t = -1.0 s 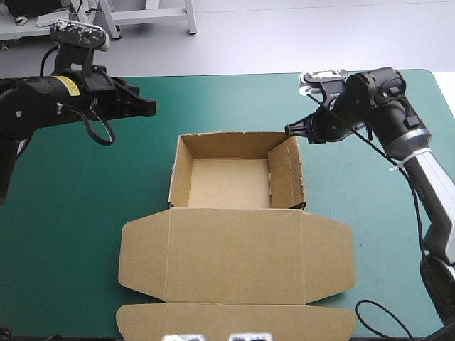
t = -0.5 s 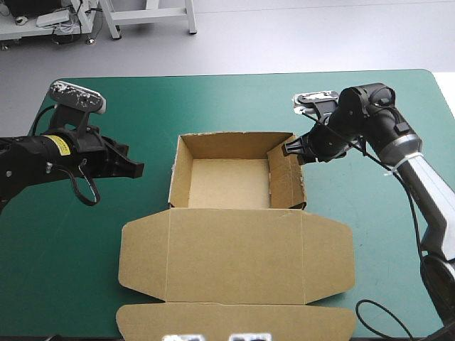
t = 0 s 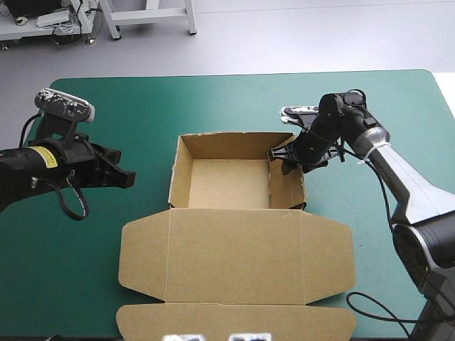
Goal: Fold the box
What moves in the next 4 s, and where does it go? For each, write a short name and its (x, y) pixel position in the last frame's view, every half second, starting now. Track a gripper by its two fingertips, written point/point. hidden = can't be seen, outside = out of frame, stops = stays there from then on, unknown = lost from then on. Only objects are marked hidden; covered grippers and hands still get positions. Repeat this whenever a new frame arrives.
open cardboard box: (237, 236) (264, 233) (317, 225) (380, 213) (384, 217) stops
left gripper: (134, 179)/(120, 155) (128, 194)/(114, 168) (127, 200)/(112, 173) (127, 200)/(112, 173) (127, 200)/(112, 173) (127, 202)/(113, 175) (112, 248)/(96, 213) (111, 289)/(97, 247) (110, 323)/(97, 276)
right gripper: (270, 155)/(285, 171) (291, 151)/(309, 167) (350, 143)/(370, 158) (441, 143)/(454, 156) (447, 143)/(454, 153) (433, 108)/(442, 125) (381, 159)/(400, 135) (369, 235)/(388, 211) (359, 300)/(379, 276)

